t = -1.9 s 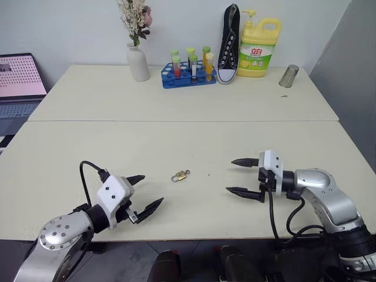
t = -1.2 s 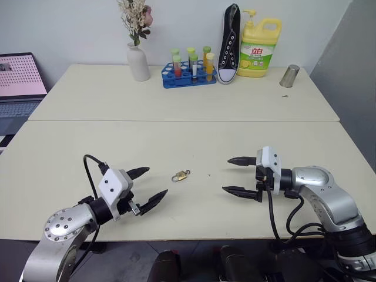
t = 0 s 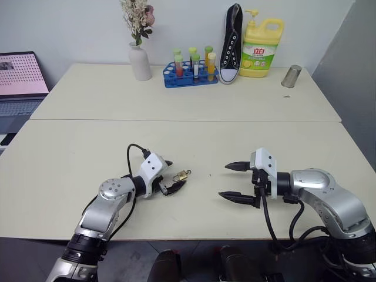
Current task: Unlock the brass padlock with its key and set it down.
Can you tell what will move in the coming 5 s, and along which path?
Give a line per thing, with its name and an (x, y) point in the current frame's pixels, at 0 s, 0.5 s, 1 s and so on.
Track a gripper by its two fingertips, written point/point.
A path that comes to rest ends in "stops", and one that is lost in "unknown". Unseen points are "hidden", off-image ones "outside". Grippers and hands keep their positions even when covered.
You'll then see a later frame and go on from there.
brass padlock: (180, 176) (181, 173) (203, 172) (209, 170) (209, 170) (209, 170) (209, 171) (208, 172) (209, 174) (209, 173) (209, 171)
small silver key: (189, 172) (189, 170) (213, 172) (220, 170) (220, 170) (220, 170) (219, 171) (218, 172) (219, 175) (220, 173) (220, 171)
left gripper: (173, 163)/(186, 181) (184, 169)/(187, 175) (209, 166)/(207, 177) (215, 164)/(212, 173) (215, 164)/(212, 173) (215, 164)/(212, 173) (214, 164)/(211, 174) (213, 166)/(210, 175) (215, 169)/(211, 178) (216, 167)/(212, 177) (215, 165)/(212, 175)
right gripper: (224, 167)/(219, 193) (225, 169)/(219, 194) (240, 165)/(230, 190) (224, 163)/(216, 185) (221, 166)/(216, 179) (219, 168)/(217, 172) (218, 170)/(216, 172) (217, 172)/(215, 173) (221, 173)/(218, 182) (216, 167)/(210, 182) (214, 168)/(211, 175)

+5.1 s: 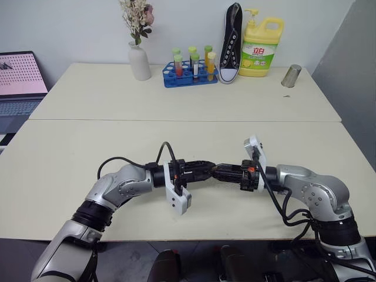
brass padlock: (209, 170) (209, 170) (207, 168) (215, 158) (213, 162) (213, 163) (213, 162) (214, 162) (219, 167) (218, 171) (221, 172)
small silver key: (220, 171) (220, 171) hidden hidden hidden hidden hidden hidden hidden hidden (230, 176)
left gripper: (215, 164)/(212, 175) (215, 164)/(212, 175) (214, 162)/(211, 183) (203, 138)/(203, 141) (206, 150)/(207, 152) (210, 162)/(209, 164) (211, 164)/(211, 167) (213, 157)/(213, 160) (193, 172)/(193, 181) (194, 165)/(195, 193) (195, 160)/(198, 192)
right gripper: (213, 168)/(211, 173) (213, 168)/(210, 172) (209, 166)/(207, 170) (219, 157)/(216, 162) (216, 160)/(214, 166) (216, 161)/(214, 167) (217, 160)/(215, 167) (217, 160)/(215, 166) (221, 167)/(221, 172) (220, 171)/(220, 176) (232, 168)/(226, 180)

